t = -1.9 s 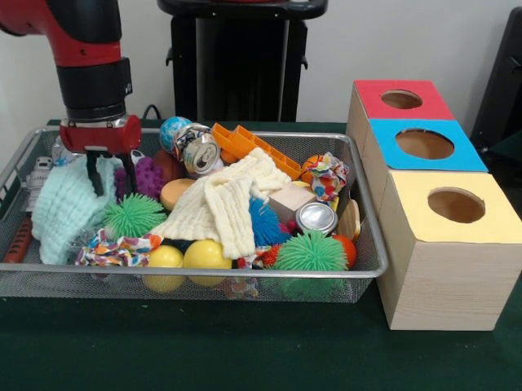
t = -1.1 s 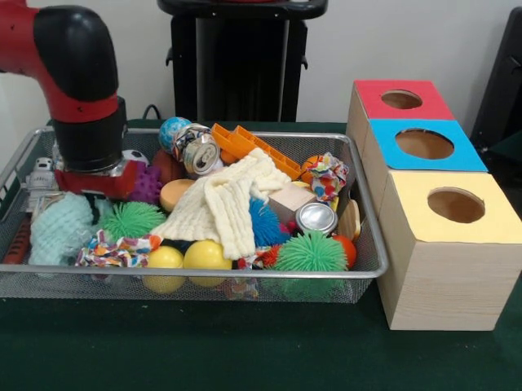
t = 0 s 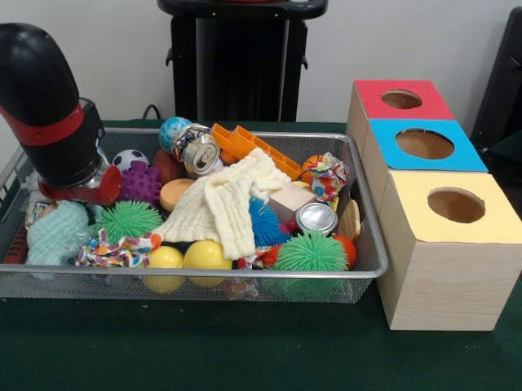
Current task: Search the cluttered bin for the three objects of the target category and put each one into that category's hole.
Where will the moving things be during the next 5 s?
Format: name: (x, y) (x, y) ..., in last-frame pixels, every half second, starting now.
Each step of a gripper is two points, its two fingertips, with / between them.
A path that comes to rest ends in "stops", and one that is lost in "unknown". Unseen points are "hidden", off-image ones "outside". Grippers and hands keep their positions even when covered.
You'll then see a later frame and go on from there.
mint green cloth: (60, 231) (56, 230) (55, 227) (59, 215) (60, 196) (57, 174) (62, 152) (83, 123) (93, 96) (79, 82) (66, 80)
green spiky ball: (129, 226) (119, 223) (117, 222) (116, 218) (110, 205) (98, 181) (97, 161) (114, 135) (124, 107) (112, 93) (99, 91)
purple spiky ball: (138, 186) (136, 186) (136, 186) (138, 183) (139, 178) (136, 174) (134, 164) (143, 145) (151, 120) (139, 104) (132, 101)
globe ball: (176, 134) (176, 134) (176, 134) (176, 134) (176, 134) (176, 134) (176, 134) (177, 134) (187, 131) (180, 134) (178, 135)
crushed gold can: (47, 217) (42, 215) (42, 214) (41, 213) (40, 210) (38, 206) (42, 207) (77, 211) (88, 214) stops
gripper: (111, 233)/(92, 231) (99, 232)/(85, 230) (90, 230)/(90, 230) (94, 217)/(94, 217) (92, 182)/(92, 182) (88, 153)/(88, 153) (87, 133)/(87, 133) (112, 101)/(112, 101) (117, 71)/(117, 71) (102, 58)/(101, 58) (88, 53)/(87, 53)

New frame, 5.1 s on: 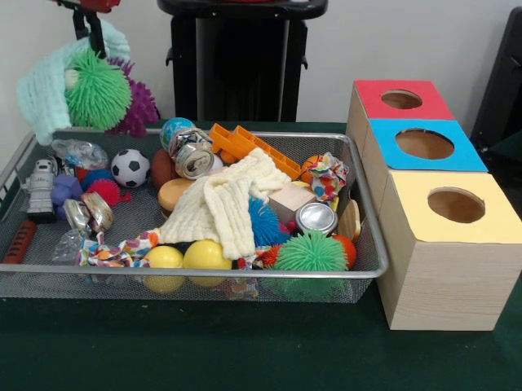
mint green cloth: (64, 80) (47, 118) (65, 198) stops
green spiky ball: (97, 91) (81, 134) (101, 228) stops
purple spiky ball: (131, 101) (119, 136) (134, 200) stops
gripper: (84, 55)/(84, 55) (67, 68)/(63, 67) (58, 91)/(26, 82) (46, 121)/(14, 111) (92, 144)/(62, 136) (171, 143)/(144, 135) (216, 136)/(188, 129) (232, 131)/(202, 124) (226, 152)/(197, 144) (224, 172)/(196, 164) (216, 187)/(189, 179)

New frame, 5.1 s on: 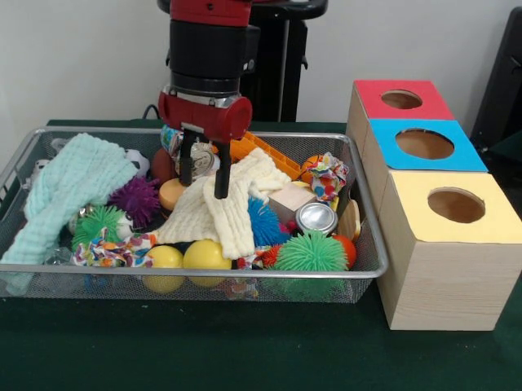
cream cloth: (222, 203) (222, 203) (223, 203) (223, 206) (223, 208) (223, 209) (219, 200) (212, 176) (170, 154) (147, 148) (131, 139)
blue spiky ball with eyes: hidden hidden hidden hidden hidden hidden hidden (193, 200) (147, 166) (124, 155) (106, 142)
crumpled clear and blue plastic: hidden hidden hidden hidden hidden hidden hidden hidden (201, 211) (193, 215) (184, 217)
gripper: (213, 191)/(186, 182) (191, 221)/(166, 212) (212, 232)/(187, 223) (226, 238)/(201, 231) (221, 257)/(202, 252) (213, 256)/(213, 256) (205, 234)/(205, 234) (185, 173)/(185, 173) (142, 137)/(142, 137) (113, 124)/(113, 124) (99, 112)/(99, 112)

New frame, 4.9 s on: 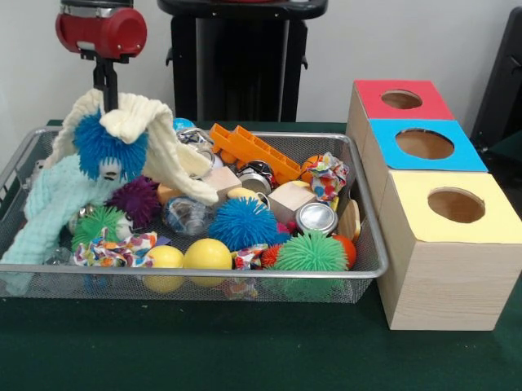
cream cloth: (135, 142) (115, 126) (95, 113) (88, 129) (87, 159) (71, 193) stops
blue spiky ball with eyes: (110, 147) (92, 122) (70, 103) (64, 121) (64, 165) (37, 230) (34, 236) stops
globe ball: (179, 135) (179, 135) (179, 135) (179, 135) (179, 135) (179, 135) (179, 135) (179, 135) (152, 137) (146, 138) (147, 138)
crushed silver can: (194, 152) (193, 153) (193, 153) (193, 153) (193, 153) (193, 153) (193, 153) (193, 153) (195, 152) (196, 154) (183, 164)
crumpled clear and blue plastic: (187, 216) (175, 223) stops
gripper: (101, 116)/(101, 116) (82, 87)/(82, 87) (57, 67)/(57, 67) (52, 79)/(52, 79) (78, 124)/(68, 122) (109, 140)/(87, 136) (149, 150)/(125, 147) (195, 169)/(171, 166) (224, 177)/(201, 175) (245, 177)/(221, 176) (266, 174)/(242, 174)

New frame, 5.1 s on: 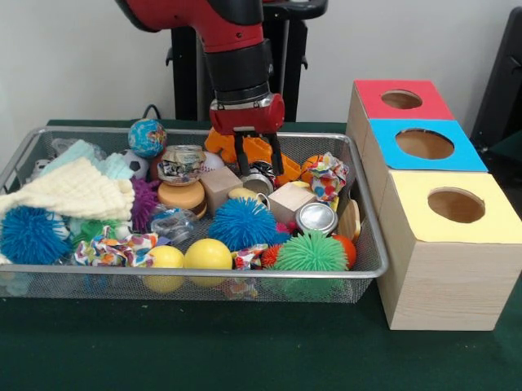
gripper: (272, 174)/(247, 174) (283, 166)/(258, 166) (278, 163)/(252, 163) (257, 178)/(230, 177) (243, 185)/(216, 183) (252, 197)/(225, 195) (259, 207)/(233, 205) (259, 220)/(234, 218) (259, 225)/(234, 224) (245, 227)/(239, 226) (245, 227)/(239, 226)

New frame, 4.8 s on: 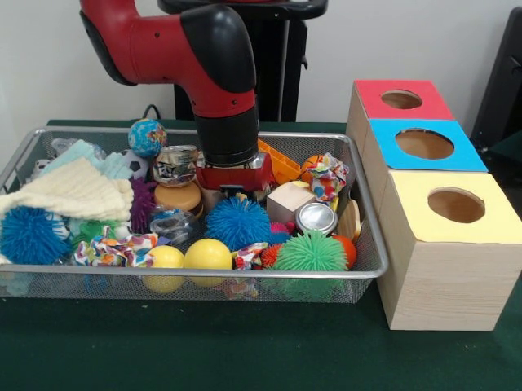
blue spiky ball: (237, 223) (237, 223) (228, 228) (228, 222) stops
small pale yellow food toy: (241, 207) (240, 207) (223, 191) (203, 157) (199, 151) (214, 142) (237, 127) (256, 108) (281, 93) (308, 80) (325, 72)
gripper: (245, 227)/(239, 226) (245, 226)/(238, 226) (227, 211)/(221, 211) (203, 173)/(196, 173) (200, 168)/(193, 167) (217, 158)/(210, 158) (241, 143)/(235, 143) (259, 122)/(253, 122) (284, 106)/(278, 106) (308, 96)/(302, 96) (331, 86)/(325, 86)

